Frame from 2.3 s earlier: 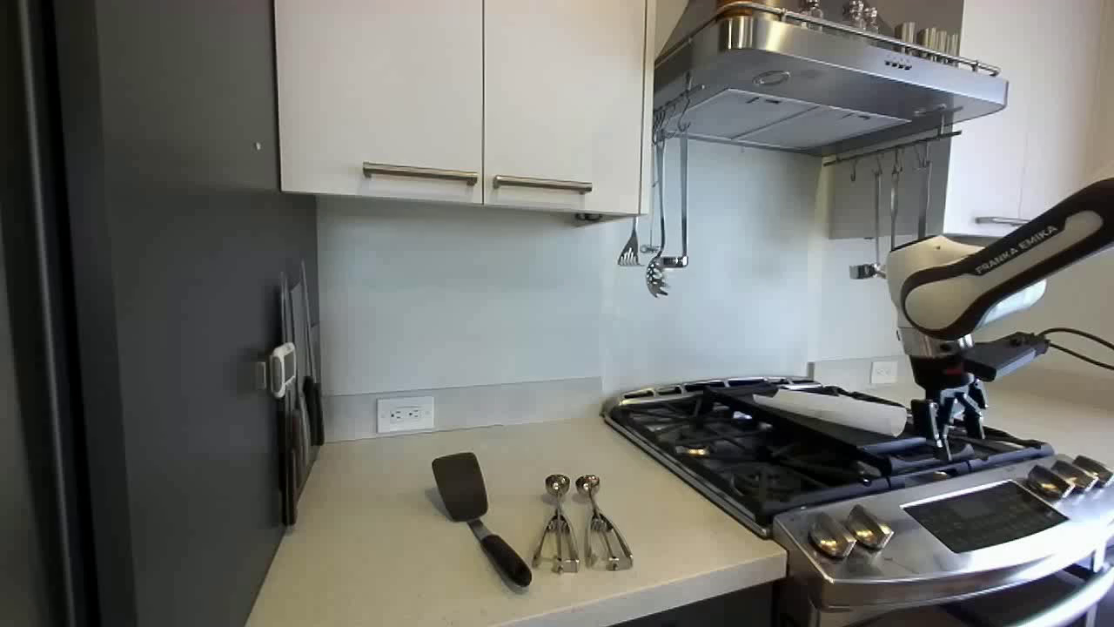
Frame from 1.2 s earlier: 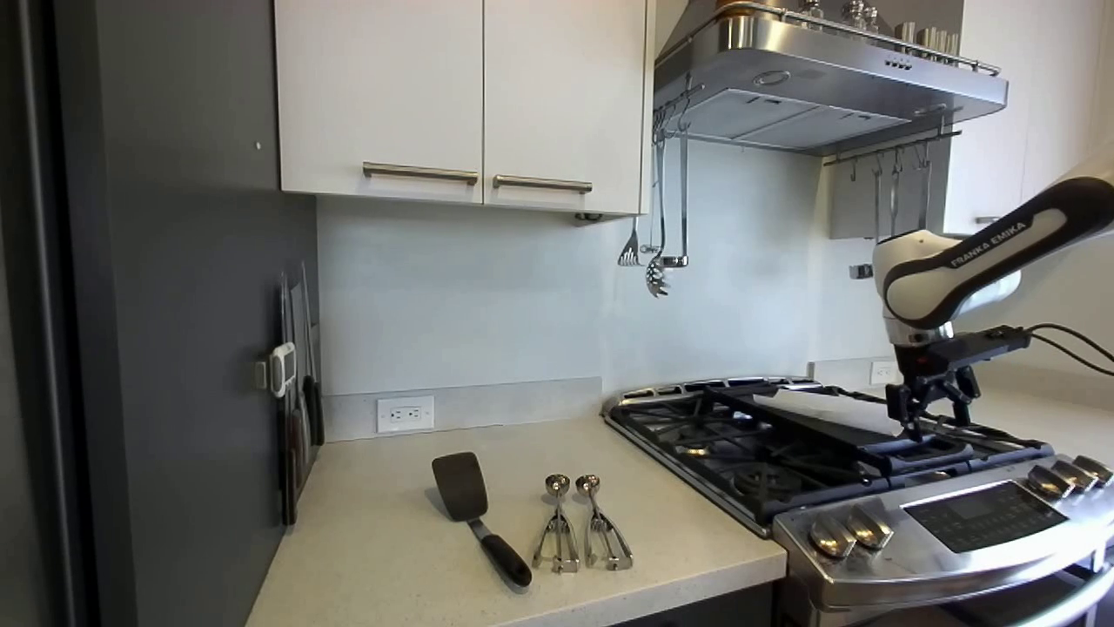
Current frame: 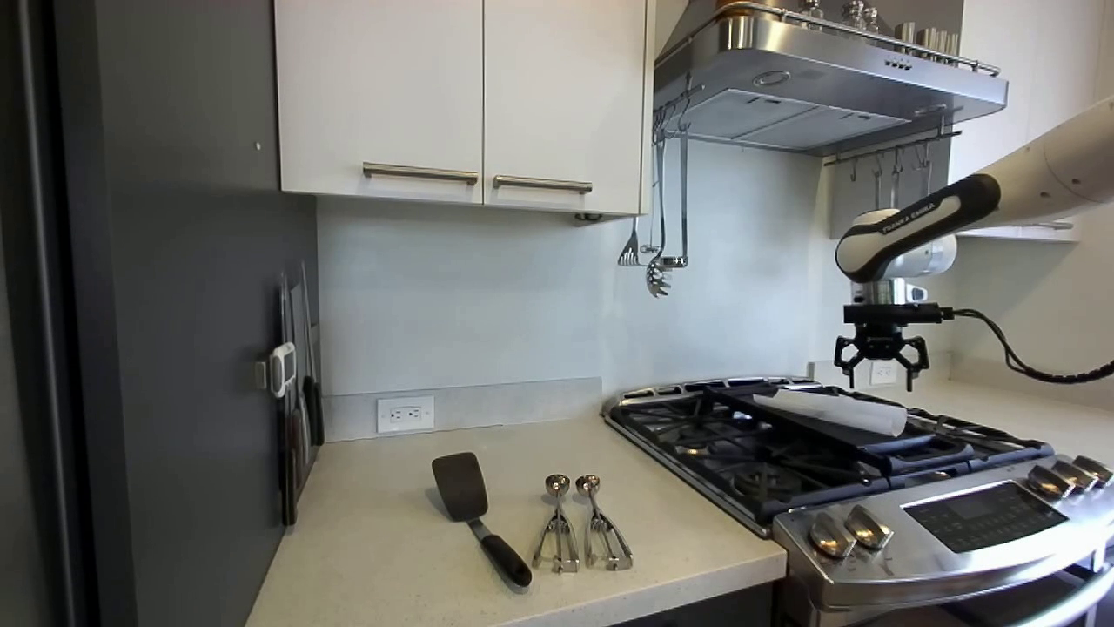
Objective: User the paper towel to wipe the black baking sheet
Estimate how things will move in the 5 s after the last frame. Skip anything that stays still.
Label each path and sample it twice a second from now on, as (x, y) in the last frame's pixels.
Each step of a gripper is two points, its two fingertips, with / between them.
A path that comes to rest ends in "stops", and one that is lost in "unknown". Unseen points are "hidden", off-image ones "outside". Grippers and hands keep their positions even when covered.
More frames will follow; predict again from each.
white paper towel: (834, 411) (834, 411) (834, 411) (834, 411) (830, 410) (822, 407) (816, 404) (812, 401) (809, 398) (792, 391) (780, 387)
gripper: (907, 390)/(855, 388) (896, 403)/(845, 399) (872, 416)/(826, 406) (862, 426)/(818, 414) (854, 428)/(818, 418) (837, 422)/(825, 419) (831, 419)/(830, 419) (830, 412)/(829, 412) (827, 409)/(826, 409) (803, 394)/(802, 394) (790, 397)/(789, 397)

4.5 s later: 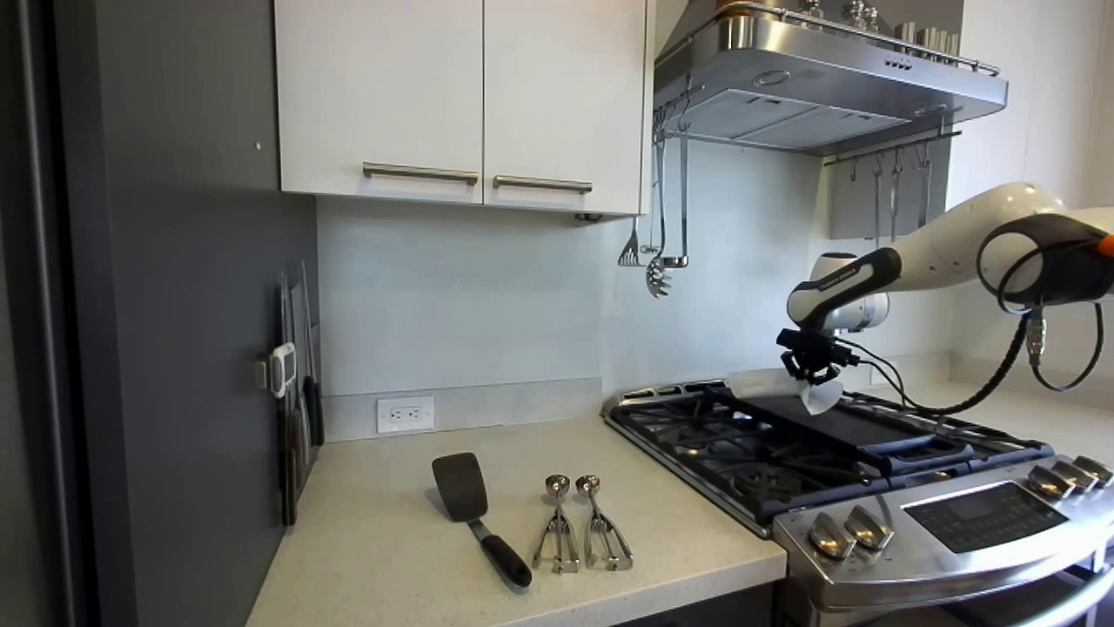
white paper towel: (790, 390) (779, 387) (778, 387) (788, 393) (808, 401) (840, 410) (835, 408) (795, 401) (792, 411) (839, 418) (836, 411)
gripper: (802, 394)/(801, 394) (789, 397)/(789, 397) (789, 395)/(788, 394) (800, 402)/(799, 401) (823, 410)/(822, 410) (860, 421)/(859, 421) (853, 419)/(853, 419) (806, 414)/(806, 413) (806, 426)/(805, 426) (859, 431)/(858, 431) (860, 422)/(860, 422)

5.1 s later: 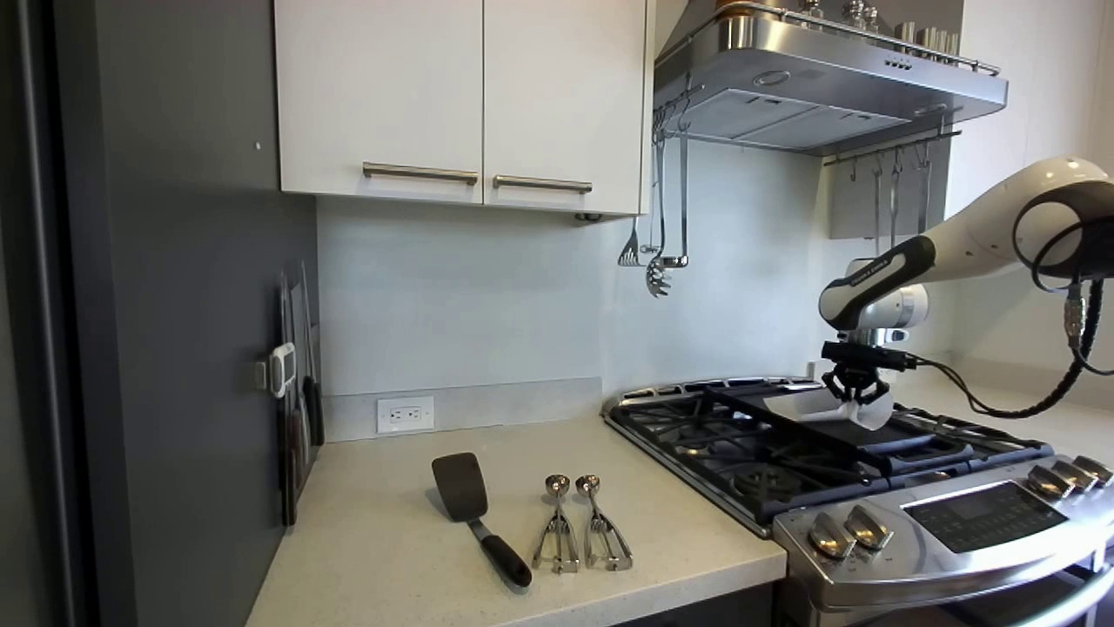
white paper towel: (834, 409) (841, 414) (849, 419) (862, 424) (890, 425) (881, 423) (851, 421) (828, 426) (829, 425) (837, 420) (865, 418)
gripper: (851, 419)/(850, 418) (812, 418)/(811, 417) (834, 431)/(833, 431) (882, 440)/(881, 440) (916, 437)/(915, 437) (905, 436)/(904, 436) (858, 437)/(857, 437) (847, 443)/(847, 443) (843, 440)/(842, 440) (854, 433)/(853, 432) (885, 430)/(884, 430)

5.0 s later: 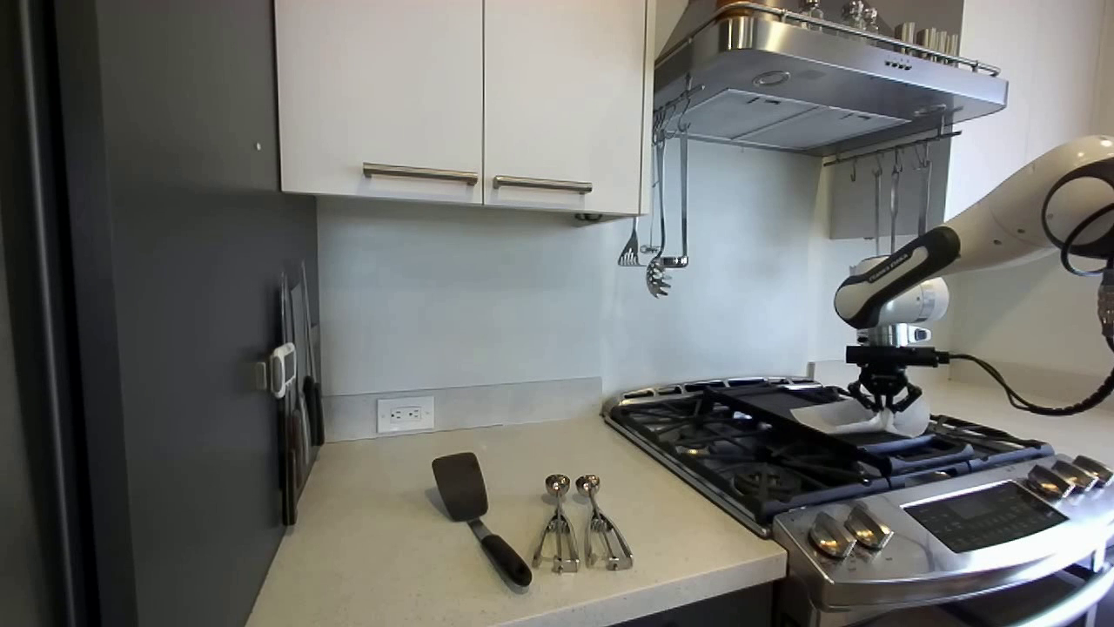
white paper towel: (865, 418) (867, 416) (844, 413) (811, 411) (801, 410) (797, 409) (794, 408) (808, 405) (821, 403) (813, 396) (788, 394)
gripper: (885, 430)/(884, 430) (887, 426)/(886, 426) (864, 422)/(864, 422) (824, 423)/(823, 423) (816, 431)/(815, 430) (805, 426)/(805, 426) (808, 421)/(807, 420) (835, 418)/(834, 418) (855, 415)/(854, 415) (827, 406)/(826, 406) (797, 404)/(797, 404)

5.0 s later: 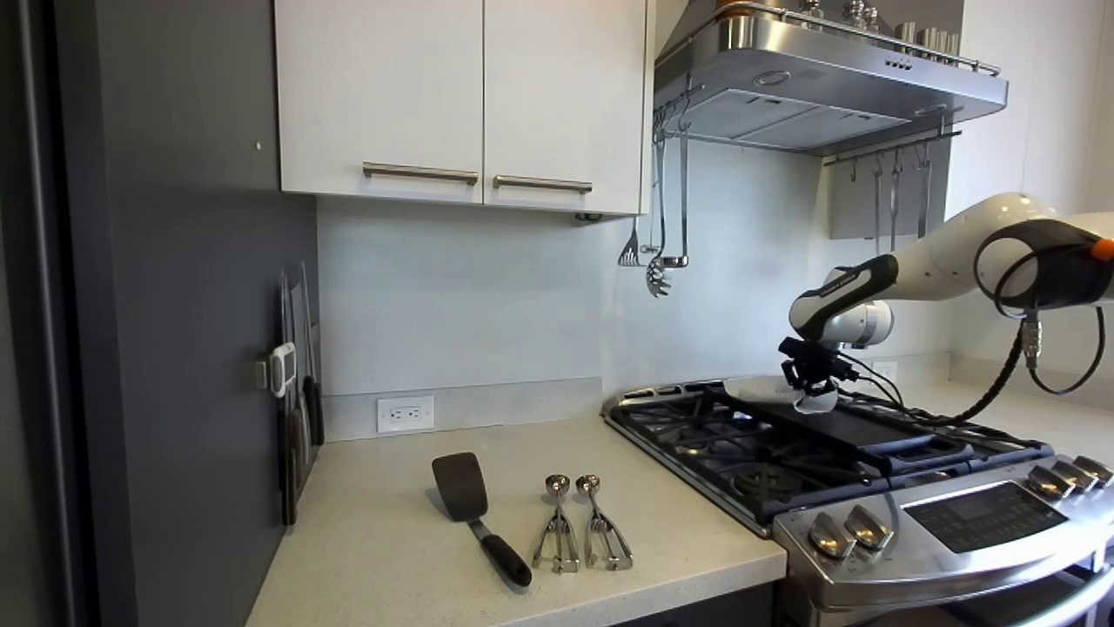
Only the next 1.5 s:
gripper: (797, 404)/(797, 404) (802, 411)/(802, 410) (808, 409)/(805, 408) (820, 394)/(795, 387)

